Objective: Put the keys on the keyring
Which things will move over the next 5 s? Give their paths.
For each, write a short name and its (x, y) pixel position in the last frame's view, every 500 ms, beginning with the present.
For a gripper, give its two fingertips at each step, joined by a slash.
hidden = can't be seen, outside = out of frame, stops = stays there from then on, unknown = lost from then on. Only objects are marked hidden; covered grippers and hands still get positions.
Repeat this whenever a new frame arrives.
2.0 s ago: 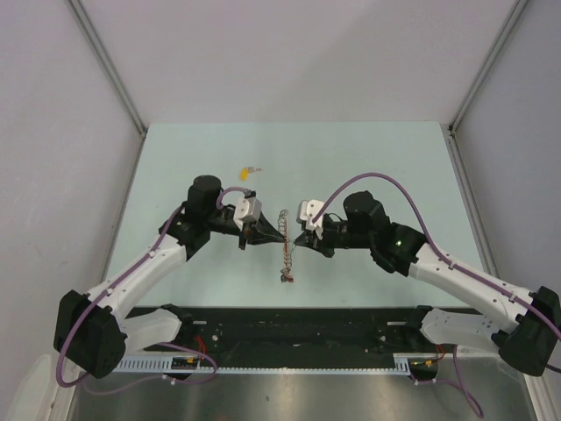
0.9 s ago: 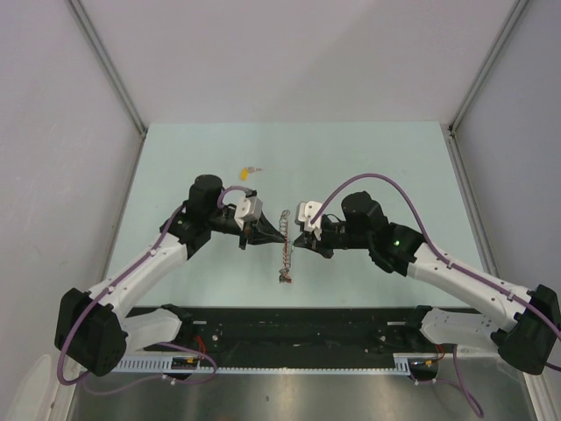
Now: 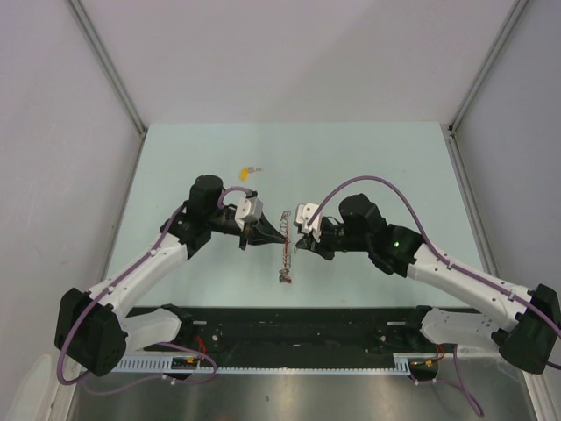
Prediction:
metal keyring holder with red handle: (286, 246) (286, 246) (286, 246) (286, 246) (286, 247) (286, 247) (286, 249) (287, 249) (288, 248) (292, 237) (297, 241)
key with green tag: (295, 249) (293, 248) (292, 248) (293, 248) (293, 248) (293, 248) (291, 248) (294, 245) (298, 240) (323, 230) (326, 234)
robot's left gripper: (286, 241)/(286, 241) (286, 240)/(286, 240) (286, 240)/(286, 240) (286, 241)/(286, 241) (286, 241)/(286, 241) (286, 241)/(286, 241) (286, 242)/(286, 242) (288, 244)/(288, 244) (289, 240)/(289, 240) (293, 230)/(293, 230) (294, 232)/(294, 232)
robot's right gripper: (297, 245)/(297, 245) (294, 244)/(294, 244) (294, 243)/(294, 243) (295, 242)/(295, 242) (294, 244)/(294, 244) (294, 245)/(294, 245) (293, 246)/(293, 246) (292, 244)/(292, 244) (301, 234)/(301, 234) (328, 229)/(328, 229) (329, 229)/(329, 229)

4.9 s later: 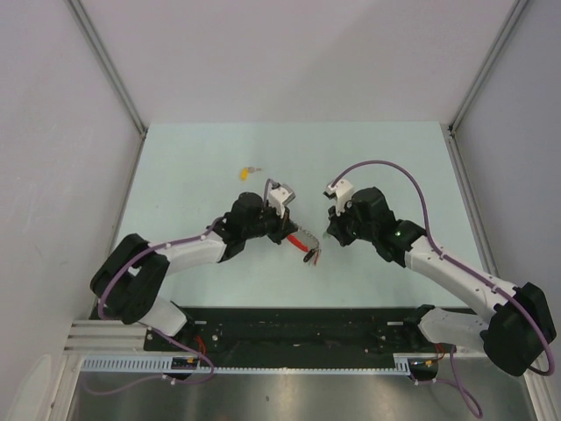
metal keyring holder with red handle: (300, 239) (291, 244) (289, 246) stops
key with green tag: (326, 234) (328, 235) (336, 234) (343, 233) stops
robot's left gripper: (298, 228)/(298, 228) (272, 243)/(285, 251) (245, 230)/(269, 236) (236, 229)/(261, 234) (238, 233)/(262, 236) (225, 212)/(252, 218) (221, 215)/(247, 221) (216, 212)/(242, 217) stops
robot's right gripper: (329, 229)/(329, 229) (331, 229)/(331, 229) (343, 233)/(343, 233) (342, 234)/(344, 234) (319, 224)/(330, 217) (282, 224)/(286, 213) (270, 231)/(271, 222) (264, 234)/(265, 229) (267, 236)/(268, 228) stops

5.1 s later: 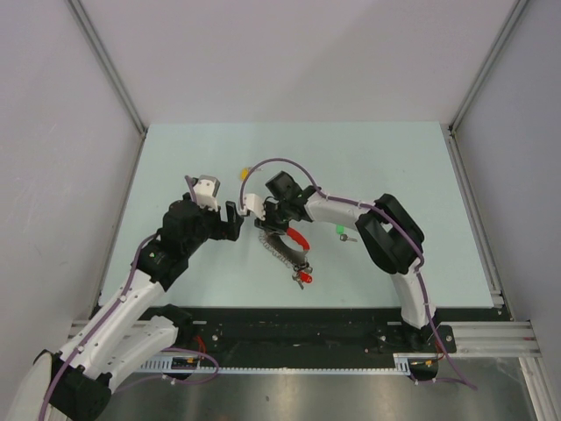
metal keyring holder with red handle: (287, 248) (280, 251) (280, 249) (278, 244) (280, 240) stops
robot's left gripper: (215, 212)/(242, 217) (215, 212)/(242, 218) (217, 212)/(243, 218) (231, 209)/(253, 219) (252, 215)/(266, 226) (267, 209)/(275, 228) (279, 215)/(280, 221) (280, 218)/(280, 220) (281, 218)/(282, 219) (281, 220)/(281, 220) (278, 221)/(278, 221)
robot's right gripper: (268, 233)/(268, 227) (269, 230)/(269, 230) (272, 223)/(272, 223) (272, 221)/(272, 221) (275, 223)/(275, 223) (282, 213)/(282, 213) (281, 213)/(281, 213) (281, 214)/(281, 214) (279, 214)/(279, 214) (280, 217)/(280, 208) (303, 188)/(313, 171)

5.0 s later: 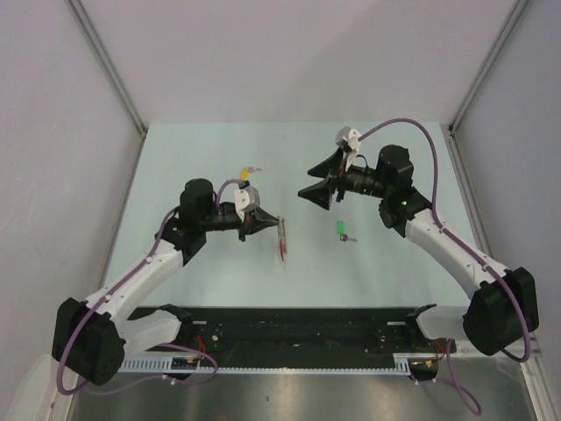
metal keyring holder with red handle: (282, 239) (276, 234) (272, 232) (269, 231) (267, 231) (267, 231) (267, 231) (272, 235) (275, 239) (277, 243) (281, 248)
key with green tag: (344, 232) (344, 232) (344, 232) (344, 232) (344, 232) (343, 233) (334, 230) (307, 232) (288, 234) stops
robot's left gripper: (278, 222)/(278, 222) (272, 217)/(272, 217) (265, 212)/(265, 212) (262, 212)/(262, 212) (262, 213)/(262, 213) (262, 213)/(262, 213) (262, 213)/(262, 213) (265, 214)/(265, 214) (273, 223)/(273, 223) (275, 227)/(275, 227) (280, 233)/(280, 233)
robot's right gripper: (299, 191)/(308, 172) (324, 205)/(343, 196) (337, 223)/(357, 220) (343, 233)/(350, 231) (342, 232)/(345, 231) (341, 233)/(342, 232) (335, 229)/(335, 229) (299, 222)/(299, 222) (288, 228)/(288, 228) (287, 227)/(287, 227) (288, 233)/(288, 233)

